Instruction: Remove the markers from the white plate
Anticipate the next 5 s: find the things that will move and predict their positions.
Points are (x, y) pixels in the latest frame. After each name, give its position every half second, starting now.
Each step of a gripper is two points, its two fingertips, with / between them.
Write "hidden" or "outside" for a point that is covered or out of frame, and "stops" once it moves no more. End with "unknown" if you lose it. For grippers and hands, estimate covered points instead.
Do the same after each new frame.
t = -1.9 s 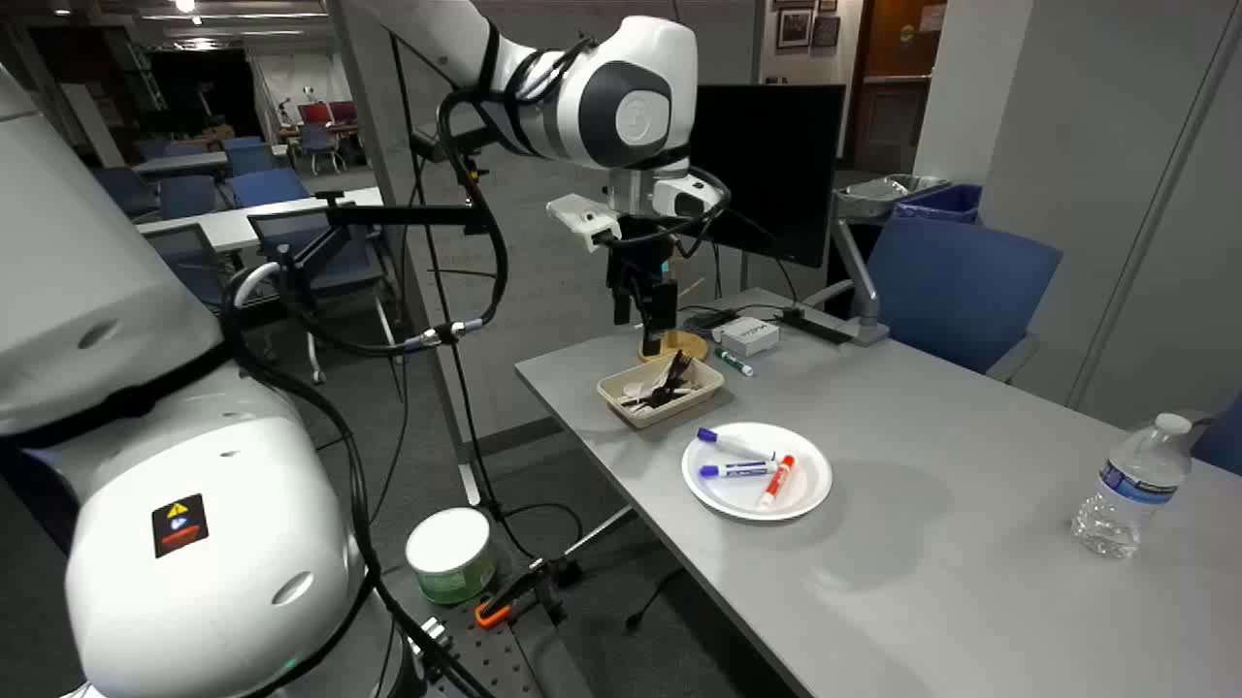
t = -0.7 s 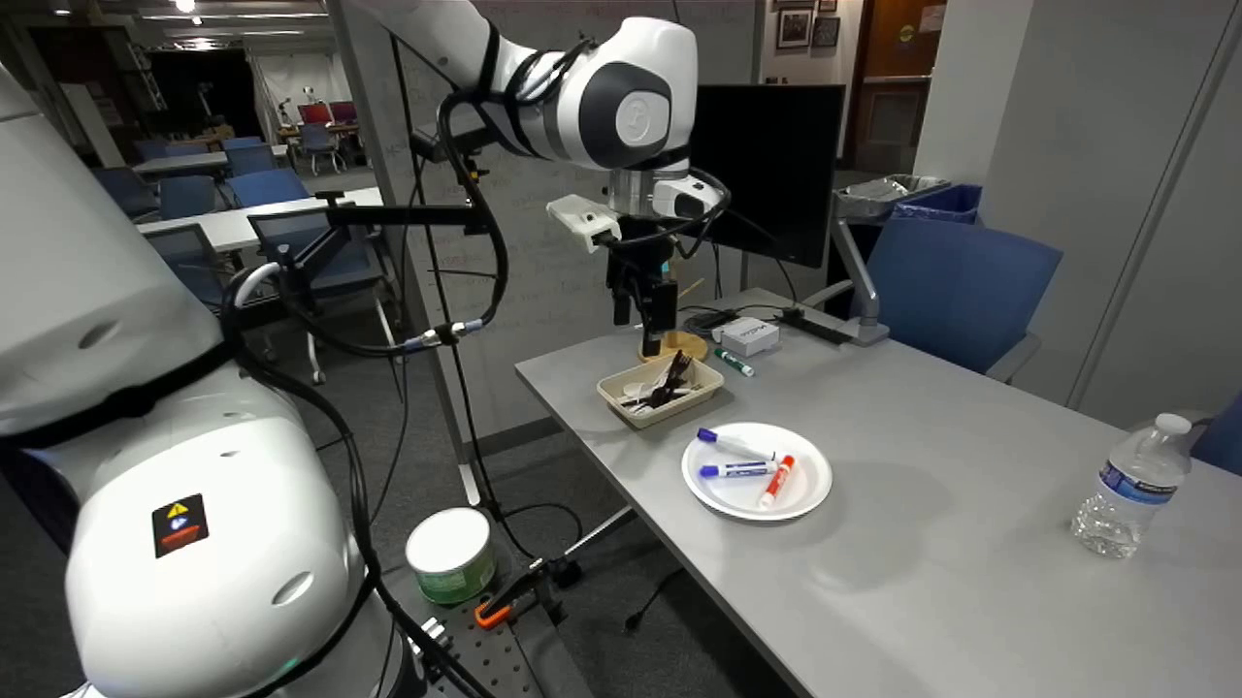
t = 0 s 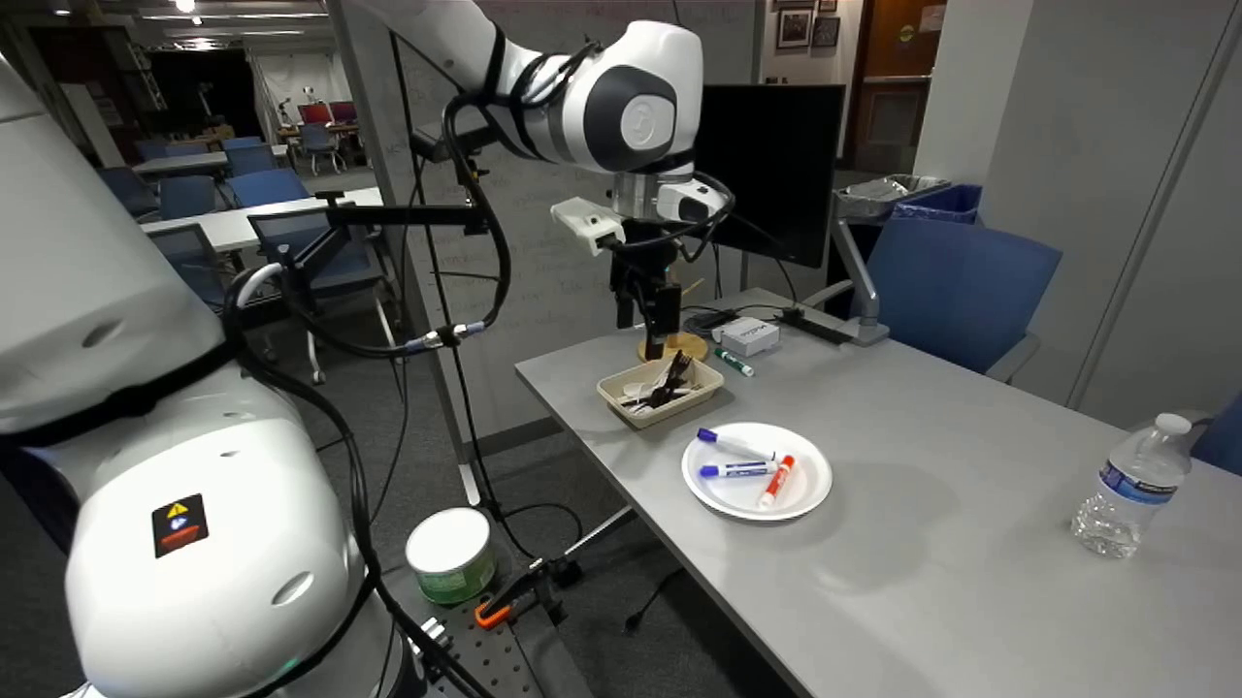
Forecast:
gripper: (654, 356)/(627, 328) (700, 381)/(668, 352) (752, 422)/(708, 392) (755, 423)/(711, 394) (762, 442)/(717, 415) (777, 460)/(731, 435) (792, 474)/(743, 451) (791, 485)/(742, 461) (787, 489)/(738, 465) (782, 492)/(735, 468) (767, 485)/(747, 475)

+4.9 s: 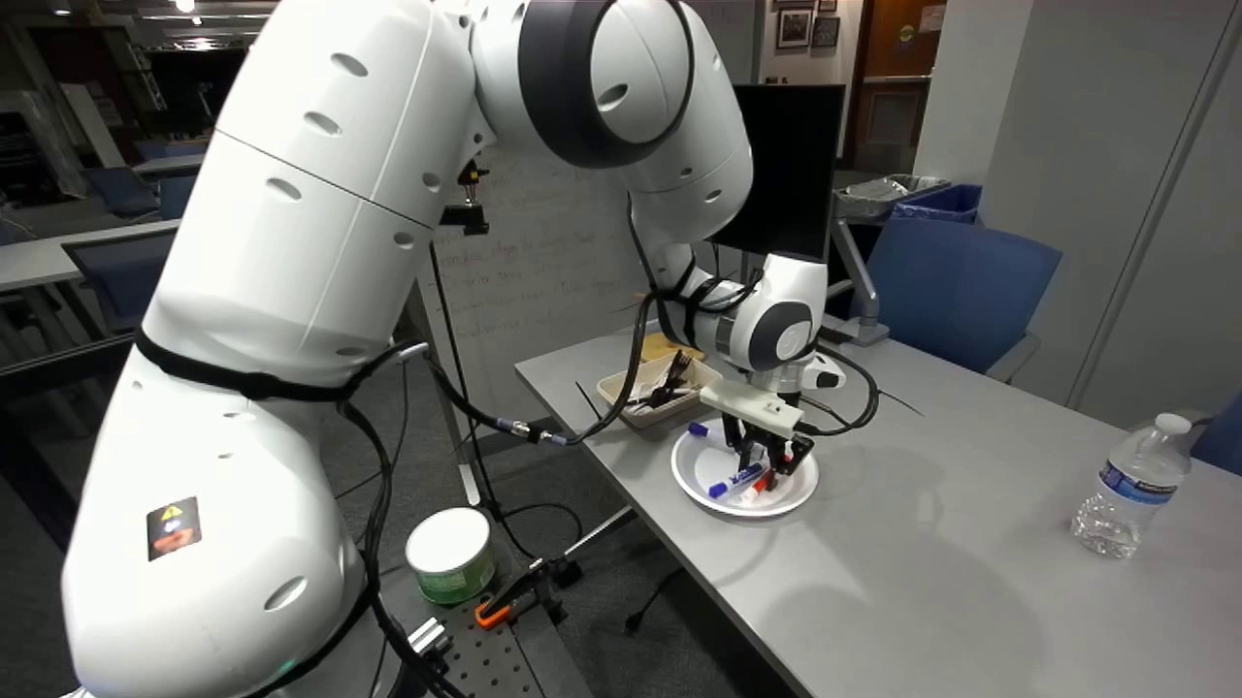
white plate: (745, 467) (739, 465) (739, 465) (739, 465) (739, 465) (739, 465) (739, 465) (737, 464) (728, 456) (720, 450) (720, 450)
red Expo marker: (767, 481) (761, 478) (765, 442) (785, 403) (829, 425) (841, 479) (838, 518) (817, 530) (815, 525) stops
blue Expo marker: (739, 479) (744, 476) (749, 440) (769, 403) (811, 427) (823, 477) (820, 514) (797, 525) stops
white marker with blue cap: (726, 440) (718, 448) (718, 448) (718, 448) (718, 448) (718, 448) (718, 448) (716, 447) (708, 441) stops
gripper: (771, 487)/(744, 473) (767, 484)/(747, 474) (773, 446)/(753, 437) (795, 402)/(773, 395) (841, 427)/(818, 418) (863, 476)/(839, 464) (854, 532)/(832, 516) (824, 531)/(805, 516) (824, 535)/(790, 507) (829, 535)/(785, 500) (869, 479)/(818, 451)

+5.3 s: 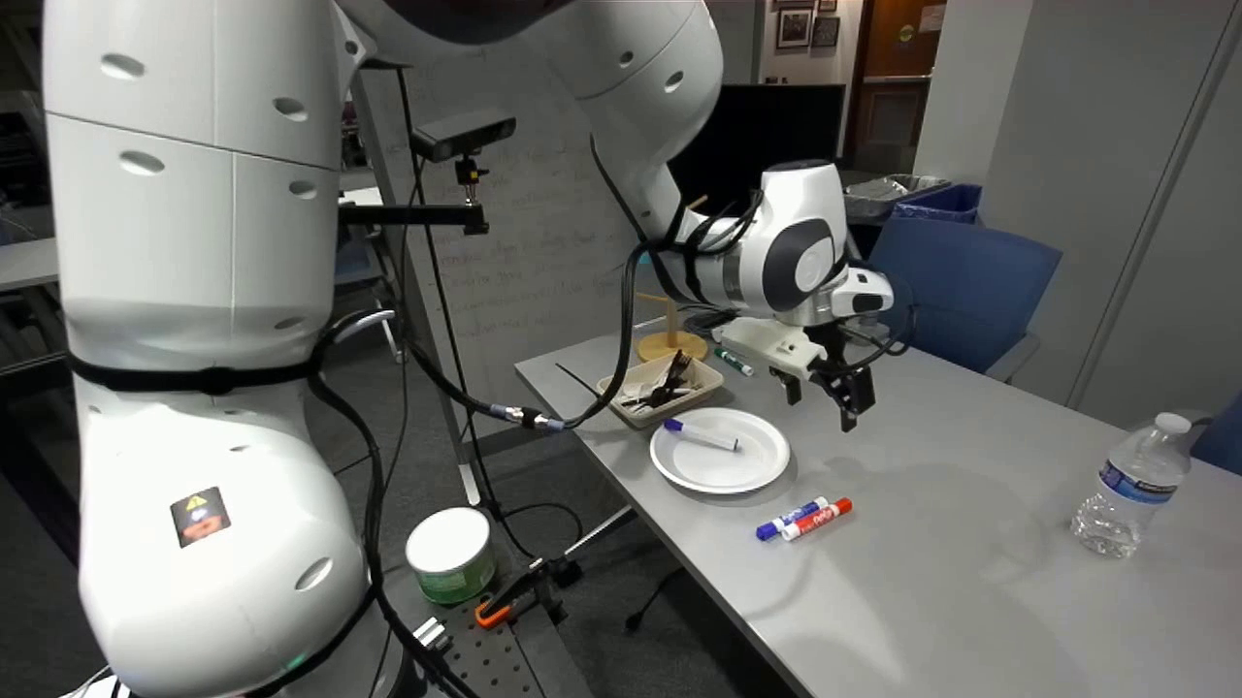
white marker with blue cap: (701, 436) (701, 436) (701, 436) (701, 436) (701, 436) (701, 436) (702, 433) (702, 430) (703, 428) (713, 420) (742, 464)
gripper: (848, 427)/(797, 404) (767, 405)/(727, 378) (760, 416)/(734, 383) (747, 431)/(731, 396) (742, 435)/(729, 400) (720, 446)/(717, 411) (711, 457)/(710, 426) (712, 446)/(711, 435) (713, 441)/(713, 432) (721, 429)/(720, 420) (762, 482)/(759, 472)

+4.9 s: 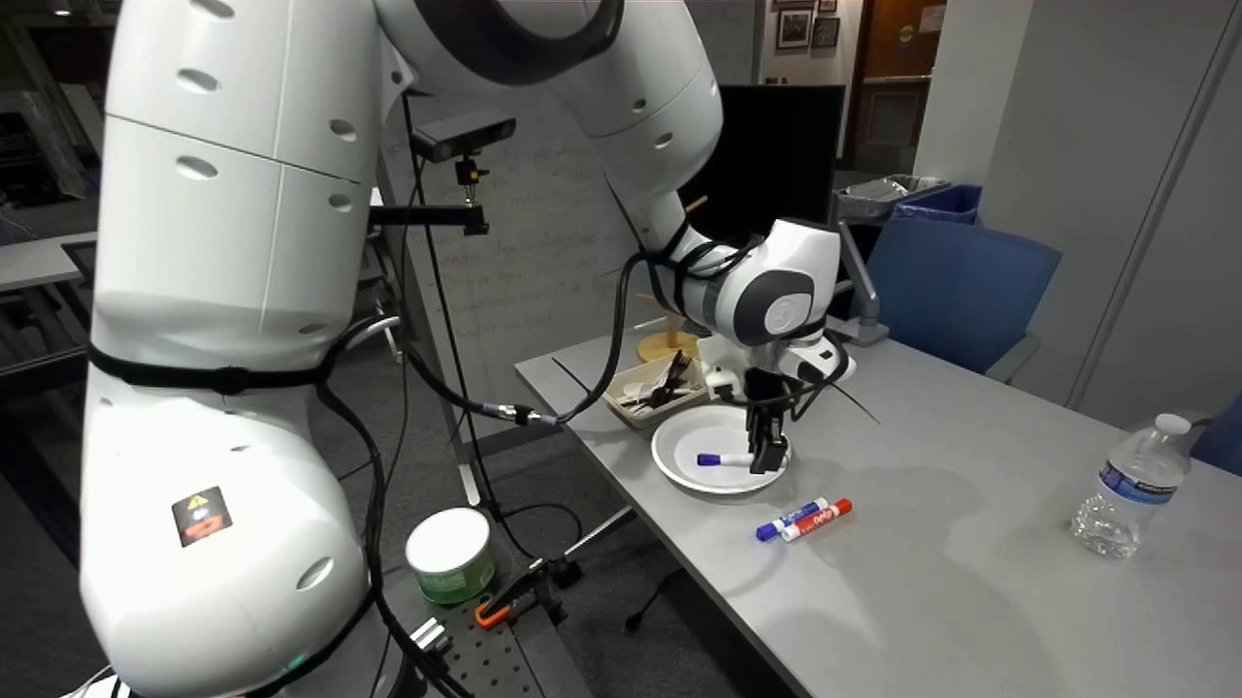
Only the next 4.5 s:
red Expo marker: (817, 520) (817, 520) (817, 520) (819, 520) (827, 530) (857, 555) (897, 588) (945, 632) (1011, 677) (1052, 696)
blue Expo marker: (792, 520) (792, 520) (792, 520) (803, 516) (810, 521) (827, 537) (850, 557) (878, 584) (913, 615) (933, 632)
white marker with blue cap: (739, 459) (760, 493) (773, 502) (791, 497) stops
gripper: (757, 475)/(754, 465) (786, 510)/(780, 500) (791, 517)/(785, 508) (811, 509)/(805, 500) (818, 512)/(805, 492) (821, 516)/(801, 484) (815, 524)/(795, 492) (797, 486)/(777, 454) (743, 434)/(721, 404) unknown

